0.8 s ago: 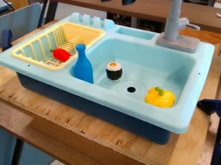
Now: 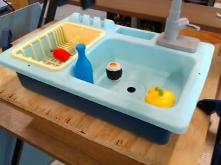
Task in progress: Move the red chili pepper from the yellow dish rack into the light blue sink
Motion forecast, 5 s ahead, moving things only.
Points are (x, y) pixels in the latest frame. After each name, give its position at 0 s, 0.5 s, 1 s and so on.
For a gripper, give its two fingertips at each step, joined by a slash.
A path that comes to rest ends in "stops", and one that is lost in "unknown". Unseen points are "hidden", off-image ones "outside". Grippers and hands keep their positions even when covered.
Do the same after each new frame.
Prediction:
red chili pepper: (65, 56) (65, 56) (65, 56) (65, 56) (65, 56) (65, 56) (67, 54) (69, 51) (78, 20) (109, 19) (134, 44)
black robot gripper: (59, 6)/(85, 10) (45, 22)/(73, 23) (30, 38)/(61, 36) (27, 46)/(57, 40) (34, 53)/(61, 46) (49, 60)/(74, 52) (60, 63)/(80, 56) (63, 61)/(77, 55) (73, 23)/(85, 21) (103, 19)/(116, 18) (128, 45)/(140, 44)

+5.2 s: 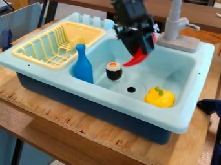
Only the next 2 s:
red chili pepper: (142, 54) (146, 70) (142, 80) (138, 88) (136, 84)
black robot gripper: (136, 56)/(148, 54) (139, 71)/(151, 71) (136, 80)/(148, 82) (134, 84)/(145, 88) (139, 70)/(154, 78)

